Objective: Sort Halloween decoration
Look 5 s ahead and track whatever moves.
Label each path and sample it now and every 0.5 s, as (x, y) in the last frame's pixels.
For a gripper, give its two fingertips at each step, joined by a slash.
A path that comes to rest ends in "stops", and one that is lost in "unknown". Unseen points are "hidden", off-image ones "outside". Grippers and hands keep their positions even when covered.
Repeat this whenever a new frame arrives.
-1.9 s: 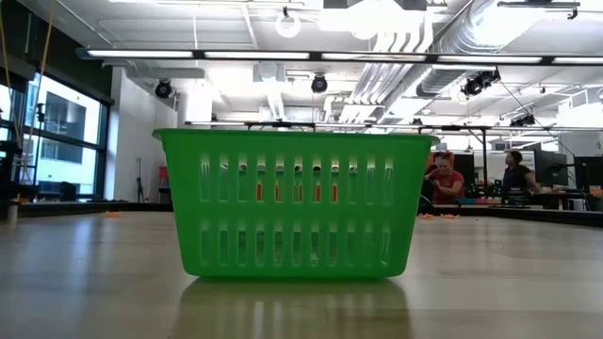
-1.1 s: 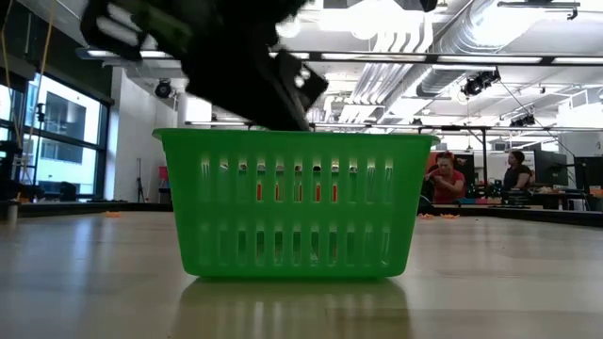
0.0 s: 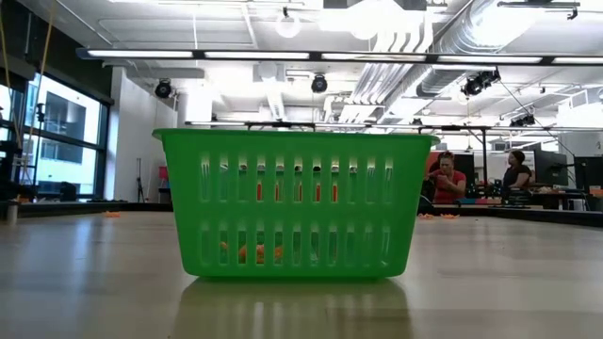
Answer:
robot's right gripper: outside outside outside (391, 59)/(403, 66) (416, 167)/(431, 169) (420, 210)/(434, 209) (423, 218)/(431, 217) (417, 194)/(418, 194) (403, 108)/(403, 108) outside outside

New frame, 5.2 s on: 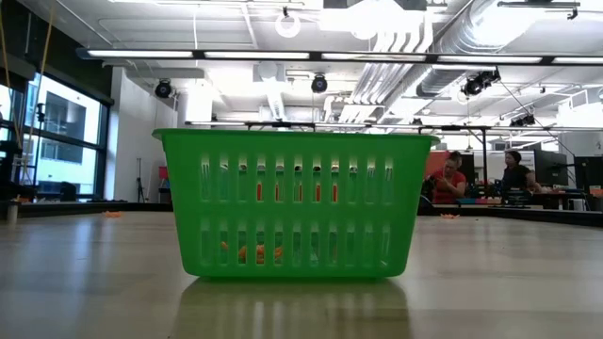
orange toy spider: hidden hidden hidden hidden hidden (307, 68) (310, 129) (307, 169) (305, 209) (303, 241) (303, 241)
robot's right gripper: outside outside outside outside outside (318, 99)/(318, 99) (313, 136)/(313, 136) (312, 108)/(297, 125) (378, 30)/(369, 40) (400, 18)/(402, 38) outside

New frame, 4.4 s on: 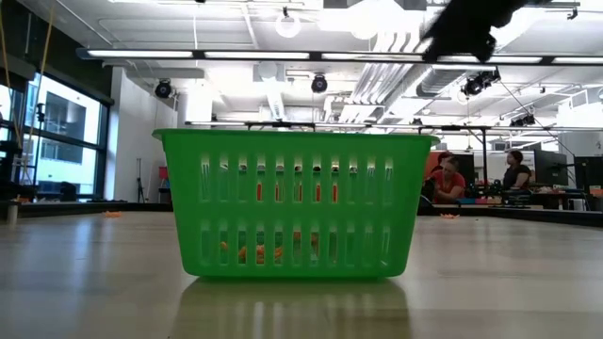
robot's left gripper: outside outside outside (174, 24)/outside outside outside outside outside outside outside outside
robot's right gripper: (420, 45)/(422, 60) outside outside outside outside outside/(385, 6) outside/(385, 6) outside/(385, 7) (385, 2)/(388, 18) stops

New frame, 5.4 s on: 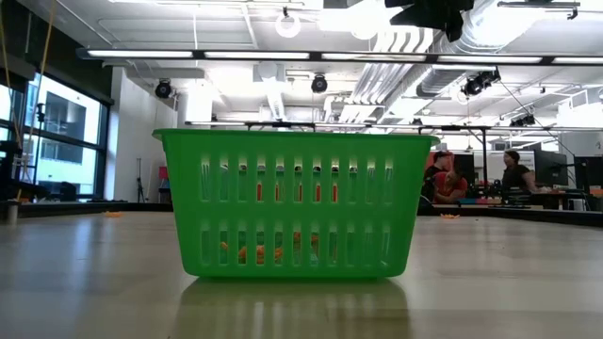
orange toy spider: hidden hidden hidden hidden hidden (136, 73) (254, 26) hidden hidden hidden (313, 81)
robot's left gripper: outside outside outside outside outside (148, 66)/(148, 66) (266, 33)/(266, 33) outside outside outside (339, 90)/(339, 90)
robot's right gripper: (385, 7)/(389, 22) (385, 8)/(390, 23) (386, 8)/(390, 24) (386, 10)/(390, 26) (387, 13)/(391, 29) (387, 14)/(391, 29) (387, 12)/(391, 27) outside outside outside (388, 4)/(388, 20)

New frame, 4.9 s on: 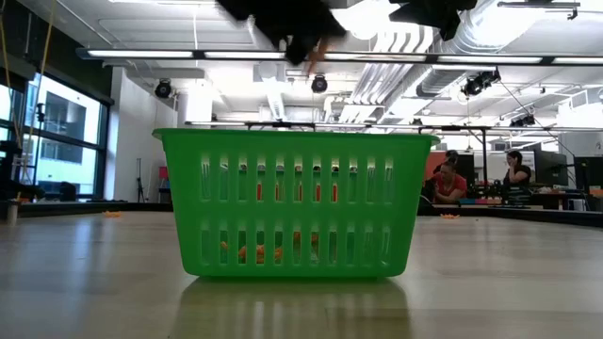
orange toy spider: (317, 54) (297, 192) (314, 246) stops
robot's left gripper: (345, 35)/(345, 35) (320, 179)/(320, 179) (324, 155)/(310, 145) (294, 13)/outside (254, 10)/outside outside outside outside outside (253, 3)/outside (253, 6)/outside
robot's right gripper: (388, 4)/(388, 20) (388, 4)/(389, 20) (388, 5)/(389, 21) (387, 3)/(388, 19) outside outside outside outside (370, 30)/(380, 44) (425, 171)/(441, 175) (438, 209)/(455, 211)

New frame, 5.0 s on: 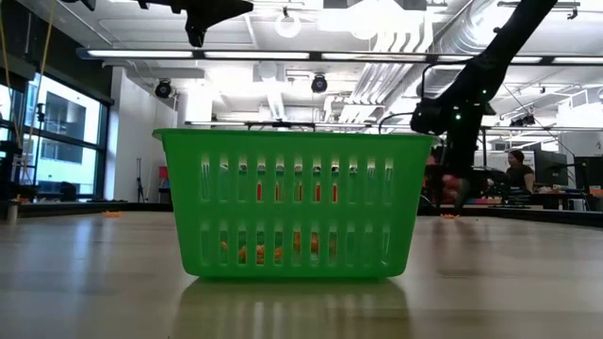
orange toy spider: (450, 217) (450, 217) (453, 216) (435, 175) (393, 105) (367, 68) hidden hidden hidden hidden hidden
robot's left gripper: (253, 6)/outside (253, 8)/outside (252, 12)/outside outside outside outside outside outside outside outside outside
robot's right gripper: (438, 209)/(455, 211) (440, 216)/(456, 217) (449, 216)/(450, 216) (430, 176)/(430, 176) (388, 103)/(388, 103) (352, 21)/(352, 21) outside outside outside outside outside

